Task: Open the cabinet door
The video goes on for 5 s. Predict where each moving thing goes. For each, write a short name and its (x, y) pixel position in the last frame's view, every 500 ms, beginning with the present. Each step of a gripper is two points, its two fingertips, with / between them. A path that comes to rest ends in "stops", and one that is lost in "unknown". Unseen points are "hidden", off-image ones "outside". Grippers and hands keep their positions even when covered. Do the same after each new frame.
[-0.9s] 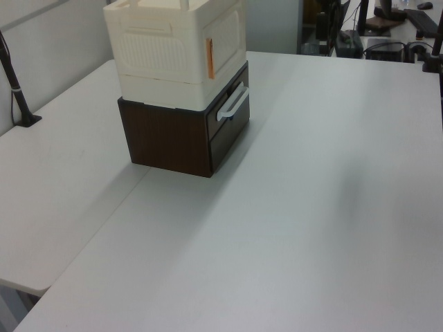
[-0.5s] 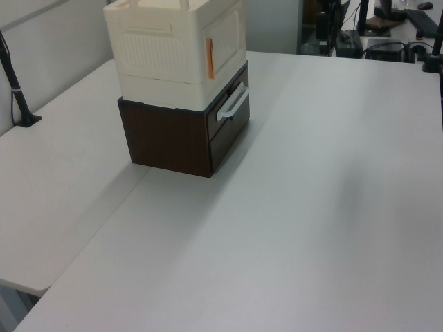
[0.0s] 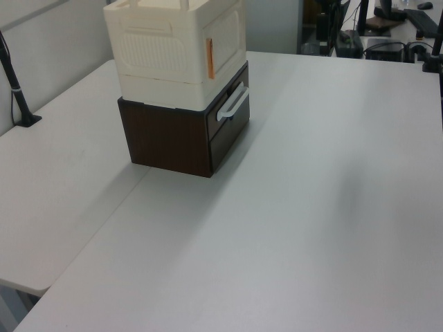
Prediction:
cream cabinet door with orange handle: (224, 42) (224, 42) (224, 42) (224, 42) (224, 42) (224, 42) (224, 42) (224, 42) (224, 42) (231, 43) (247, 43)
gripper: (333, 39)/(325, 54) (306, 47)/(299, 63) (259, 45)/(249, 59) (236, 43)/(225, 56) (221, 46)/(213, 60) (216, 50)/(211, 58) (215, 53)/(211, 59) (216, 54)/(211, 59) (213, 55)/(211, 57) (220, 56)/(218, 58) (271, 61)/(265, 68)

